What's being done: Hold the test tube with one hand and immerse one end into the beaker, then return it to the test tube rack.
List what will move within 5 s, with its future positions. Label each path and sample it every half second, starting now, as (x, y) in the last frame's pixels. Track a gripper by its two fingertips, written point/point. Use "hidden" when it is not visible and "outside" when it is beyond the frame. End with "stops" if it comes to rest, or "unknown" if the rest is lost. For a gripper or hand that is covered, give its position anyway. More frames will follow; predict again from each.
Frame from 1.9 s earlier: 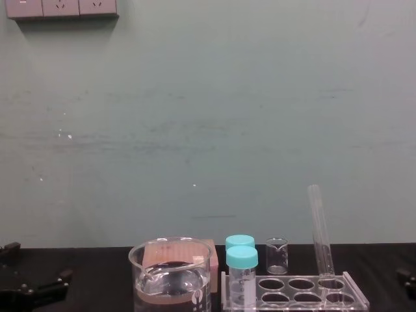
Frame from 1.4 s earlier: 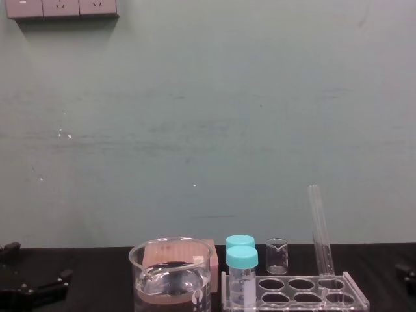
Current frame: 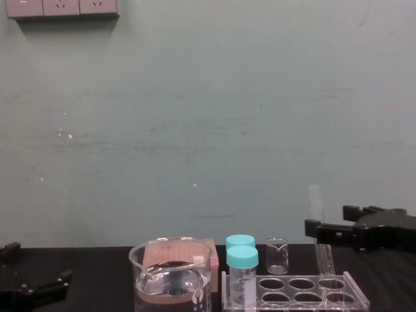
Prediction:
glass test tube: (324, 258) (324, 258) (324, 258) (324, 258) (324, 258) (327, 256) (326, 247) (324, 239) (332, 200) (343, 176) (354, 152)
right gripper: (308, 228)/(346, 213) (291, 229)/(327, 214) (289, 229)/(325, 214) (292, 228)/(322, 215) (299, 225)/(316, 217) (303, 222)/(314, 217) (301, 213)/(313, 208) (300, 205)/(311, 199) (310, 164)/(322, 159) (322, 140)/(334, 135) (333, 116)/(346, 112)

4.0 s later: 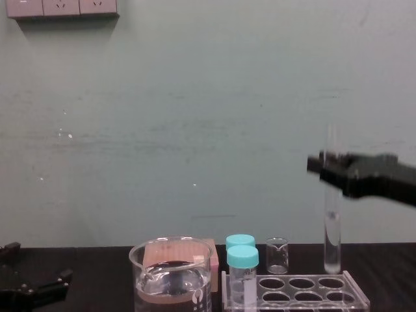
glass test tube: (332, 200) (343, 176) (354, 152) (360, 139) (358, 143) (357, 147) (356, 149) (354, 151) (352, 153) (322, 129) (232, 114)
right gripper: (310, 164)/(322, 159) (322, 140)/(334, 135) (333, 116)/(346, 112) (339, 104)/(352, 99) (338, 108)/(350, 103) (336, 112)/(349, 107) (335, 114)/(347, 109) (333, 116)/(345, 112) (331, 119)/(344, 114) (302, 94)/(315, 89) (212, 77)/(224, 72)

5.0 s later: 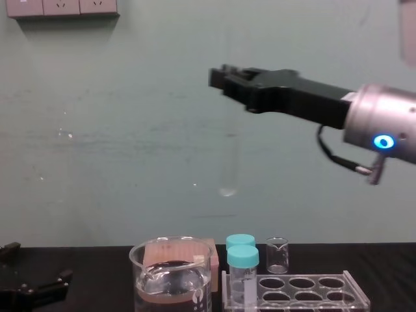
glass test tube: (232, 114) (212, 145) (192, 176) (172, 207) (173, 215) (174, 223) (176, 226) (175, 227) (176, 229) stops
right gripper: (212, 77)/(224, 72) (190, 109)/(202, 103) (169, 140)/(180, 135) (148, 172)/(159, 166) (148, 179)/(159, 173) (149, 186)/(160, 179) (151, 189)/(162, 182) (150, 190)/(161, 183) (150, 192)/(161, 186) stops

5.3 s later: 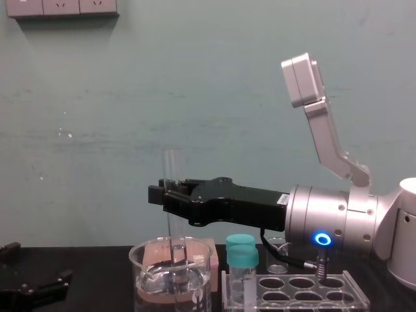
glass test tube: (177, 231) (177, 230) (176, 230) (176, 231) (177, 231) (177, 231) (177, 231) (176, 221) (176, 211) (185, 154) (275, 101)
right gripper: (151, 194)/(161, 187) (151, 193)/(161, 187) (150, 194)/(161, 187) (150, 194)/(161, 187) (151, 195)/(162, 188) (151, 195)/(162, 188) (151, 195)/(161, 188) (151, 185)/(162, 178) (151, 174)/(162, 168) (161, 114)/(172, 109) (257, 66)/(268, 60)

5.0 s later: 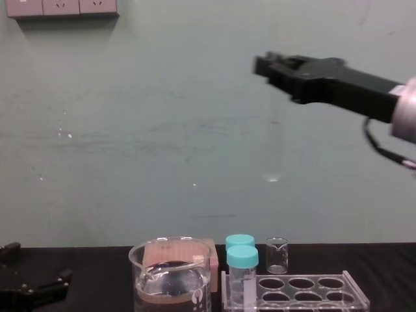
glass test tube: (275, 101) (339, 164) (337, 182) (335, 200) (333, 216) (333, 229) (330, 238) (328, 247) (329, 254) stops
right gripper: (257, 66)/(268, 60) (318, 127)/(331, 120) (316, 145)/(329, 139) (314, 164)/(326, 158) (312, 181)/(324, 176) (311, 194)/(323, 189) (308, 204)/(321, 199) (306, 213)/(319, 208) (307, 219)/(319, 214) (307, 221)/(319, 216) (332, 213)/(346, 206)

